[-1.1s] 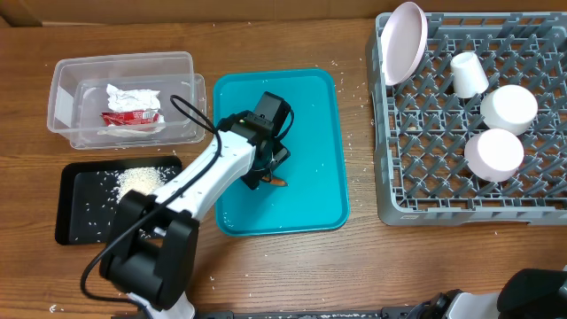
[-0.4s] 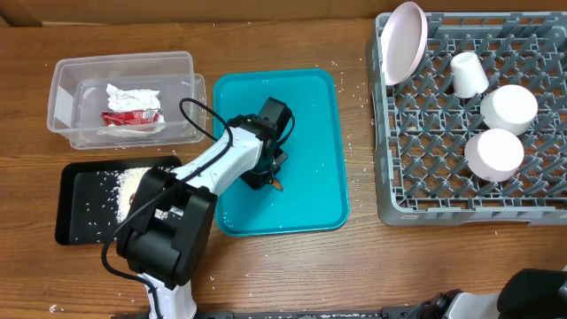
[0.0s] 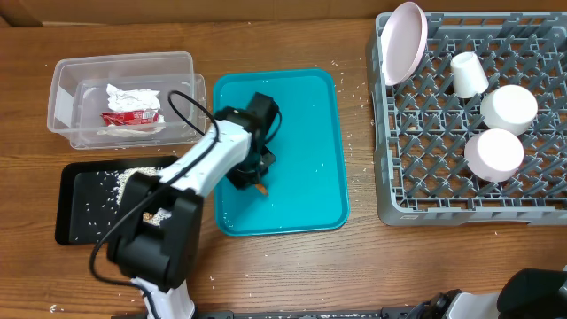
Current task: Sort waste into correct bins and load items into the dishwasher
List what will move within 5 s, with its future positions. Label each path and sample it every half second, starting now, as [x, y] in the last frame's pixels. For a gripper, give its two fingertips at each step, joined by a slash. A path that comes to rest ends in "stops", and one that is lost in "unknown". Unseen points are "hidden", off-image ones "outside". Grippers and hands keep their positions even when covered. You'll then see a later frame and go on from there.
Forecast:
orange carrot: [248, 175] [175, 168] [146, 185] stops
robot's left gripper: [250, 180]/[252, 178] [174, 166]/[176, 163] [147, 186]/[148, 183] [143, 192]/[155, 169] [137, 209]/[153, 182] [149, 268]/[177, 227] [147, 238]/[185, 209] [168, 182]/[214, 186] [160, 186]/[207, 187] [155, 188]/[201, 187] [155, 188]/[201, 187]

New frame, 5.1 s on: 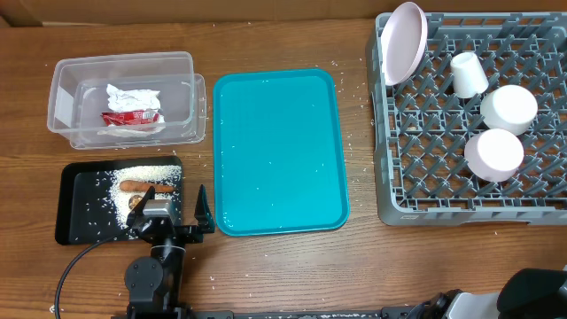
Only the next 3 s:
robot's right gripper: outside outside [507, 53]/[543, 94] [445, 143]/[475, 167] [440, 165]/[467, 180] [437, 171]/[469, 184] [435, 171]/[469, 183]

